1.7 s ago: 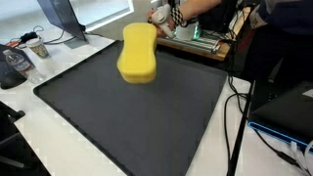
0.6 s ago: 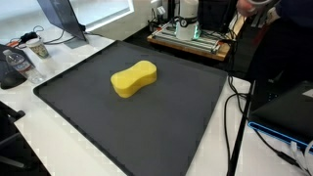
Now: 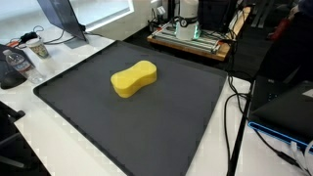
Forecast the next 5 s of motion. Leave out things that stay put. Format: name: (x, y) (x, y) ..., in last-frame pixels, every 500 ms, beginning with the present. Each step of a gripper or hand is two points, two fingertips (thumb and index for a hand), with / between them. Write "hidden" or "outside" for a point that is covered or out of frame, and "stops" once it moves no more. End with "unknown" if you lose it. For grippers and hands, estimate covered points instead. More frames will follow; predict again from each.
hand on the left: outside outside (274, 6)/(264, 15) (226, 0)/(218, 1) outside outside outside outside outside outside outside
hand on the right: (291, 13)/(290, 19) outside outside outside outside outside outside (290, 11)/(287, 17) (285, 11)/(282, 17) (277, 10)/(275, 17) (270, 9)/(268, 16)
gripper: outside outside outside outside outside outside outside outside outside outside outside/(165, 0)

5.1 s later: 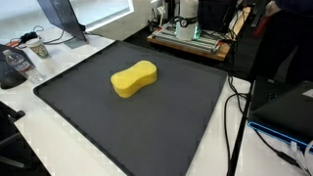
thin wooden stick: (162, 16) (166, 24) (166, 47) (154, 66) (131, 73) (122, 75) (118, 74) (106, 73) (95, 69) (88, 65) (81, 62)
hand on the left: outside outside (304, 5)/(299, 13) (278, 6)/(270, 18) (265, 3)/(257, 13) outside outside outside outside outside outside
hand on the right: (268, 9)/(267, 16) (279, 9)/(278, 17) (285, 10)/(284, 18) outside (277, 13)/(276, 20) (277, 13)/(277, 20) (279, 12)/(278, 20) (280, 11)/(280, 19) (281, 10)/(280, 18) (283, 9)/(281, 17) (284, 8)/(282, 16)
gripper: outside/(165, 1) (166, 12)/(170, 15) (167, 38)/(169, 42) (154, 58)/(156, 62) (125, 63)/(127, 67) (115, 64)/(117, 68) (112, 64)/(114, 68) (98, 63)/(99, 66) (89, 59)/(88, 62) (81, 57)/(80, 59) (77, 54)/(75, 56)

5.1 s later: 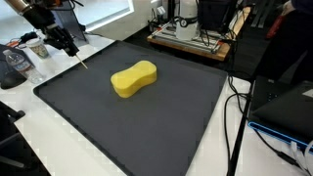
thin wooden stick: (81, 61) (84, 57) (91, 51) (102, 46) (110, 44) (114, 42) (120, 35) (130, 30) (138, 24) (148, 22) (158, 22)
hand on the right: (284, 8)/(282, 16) (287, 6)/(286, 12) (290, 4)/(288, 9) (291, 3)/(289, 9) (289, 5)/(287, 11) (289, 5)/(286, 11) (290, 4)/(288, 10) (290, 4)/(288, 10) (289, 5)/(287, 12) stops
gripper: (77, 54)/(75, 55) (79, 50)/(78, 51) (87, 45)/(86, 46) (98, 40)/(97, 41) (109, 37)/(108, 37) (110, 37)/(109, 37) (117, 29)/(117, 29) (128, 23)/(128, 23) (134, 14)/(135, 14) (151, 14)/(153, 14) (153, 14)/(155, 15)

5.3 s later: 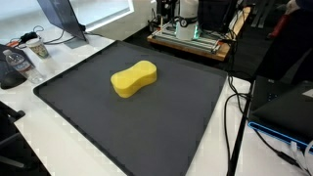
thin wooden stick: (162, 22) (159, 29) (152, 42) (147, 52) (143, 62) (140, 72) (139, 74) stops
hand on the left: outside (302, 1)/(297, 6) (291, 6)/(283, 17) (281, 12)/(273, 22) (272, 18)/(264, 26) (263, 23)/(256, 29) stops
hand on the right: (288, 6)/(286, 14) (284, 9)/(283, 16) (285, 10)/(284, 18) (285, 10)/(284, 17) (284, 9)/(283, 16) (284, 7)/(282, 15) stops
gripper: (159, 14)/(162, 15) (160, 17)/(163, 19) (150, 29)/(153, 32) (143, 46)/(146, 48) (138, 59)/(140, 62) (138, 67)/(140, 69) (136, 69)/(138, 71) stops

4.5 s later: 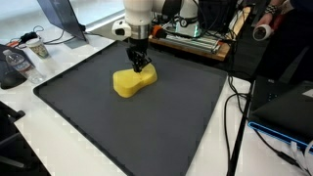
thin wooden stick: (140, 75) (140, 75) (140, 74) (139, 73) (134, 65) (134, 50) (147, 42) (156, 47) (158, 60) (151, 65) (143, 68)
hand on the left: (263, 25)/(256, 31) (261, 24)/(254, 31) (261, 16)/(255, 22) (262, 6)/(255, 12) outside outside outside (306, 1)/(301, 7) outside outside outside
hand on the right: (284, 7)/(282, 14) (283, 7)/(281, 14) (283, 7)/(281, 14) (283, 7)/(281, 14) (282, 7)/(281, 14) (283, 7)/(281, 14) (286, 8)/(284, 15) (291, 9)/(290, 16) (297, 11)/(297, 19) (293, 12)/(292, 19) (286, 12)/(285, 19)
gripper: (137, 70)/(139, 72) (137, 70)/(140, 72) (138, 70)/(140, 72) (137, 70)/(139, 71) (131, 61)/(133, 63) (127, 39)/(130, 41) (148, 31)/(151, 33) (158, 38)/(161, 41) (161, 54)/(163, 57) (161, 64)/(164, 67) (151, 62)/(153, 65)

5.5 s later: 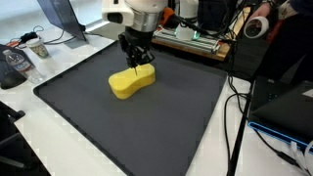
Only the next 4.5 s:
thin wooden stick: (135, 70) (124, 68) (122, 68) (119, 69) (110, 66) (102, 64) (100, 64) (105, 60) (114, 51) (123, 44)
hand on the left: (256, 18)/(248, 26) (259, 4)/(251, 12) outside outside outside outside outside outside outside outside
hand on the right: (280, 12)/(279, 20) (276, 12)/(276, 20) (277, 12)/(277, 20) (278, 12)/(278, 20) (281, 11)/(280, 19) (283, 9)/(282, 17) (285, 7)/(283, 14) (287, 5)/(285, 12) (289, 4)/(287, 11) (293, 2)/(291, 8)
gripper: (131, 63)/(134, 66) (118, 60)/(120, 63) (116, 59)/(118, 62) (113, 61)/(115, 63) (103, 59)/(105, 61) (95, 56)/(95, 57) (95, 59)/(95, 59) (101, 54)/(100, 54) (110, 46)/(110, 45) (121, 39)/(121, 38)

